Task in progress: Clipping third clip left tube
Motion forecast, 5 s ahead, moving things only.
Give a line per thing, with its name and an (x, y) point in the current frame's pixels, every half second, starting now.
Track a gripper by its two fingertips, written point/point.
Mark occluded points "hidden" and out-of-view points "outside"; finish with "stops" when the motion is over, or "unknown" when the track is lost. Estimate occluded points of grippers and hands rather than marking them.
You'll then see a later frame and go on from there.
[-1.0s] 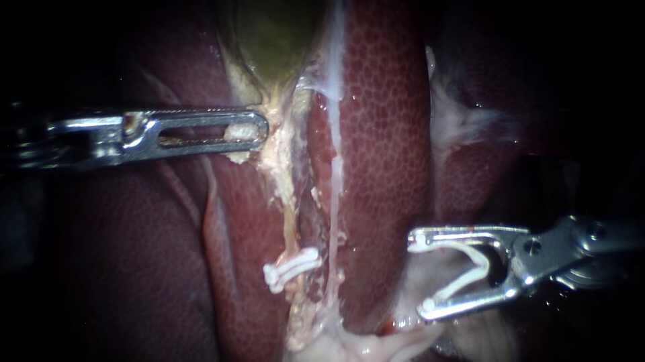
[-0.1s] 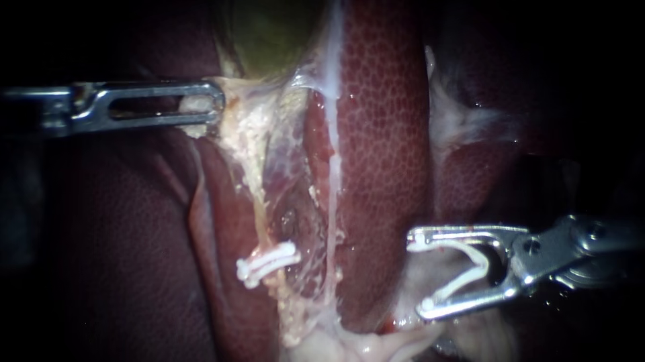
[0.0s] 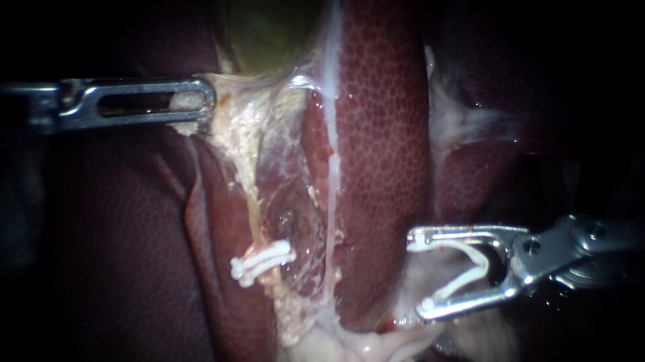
white surgical clip: (456, 269) (453, 267) (377, 255) (322, 224) (284, 209) (261, 213) (242, 221) (236, 222) stops
pale yellow cystic duct: (254, 203) (246, 201) (245, 201) (246, 202) (246, 201) (241, 201) stops
left gripper: (216, 98)/(212, 106) (204, 93)/(200, 101) (203, 94)/(199, 102) (204, 94)/(200, 102) stops
right gripper: (408, 235)/(420, 315) (406, 233)/(418, 313) (334, 224)/(338, 301) (288, 197)/(287, 262) (255, 183)/(249, 244) (231, 189)/(228, 249) (208, 198)/(210, 259) (201, 201)/(204, 259) (198, 208)/(200, 251) (197, 219)/(198, 240) (197, 223)/(198, 236)

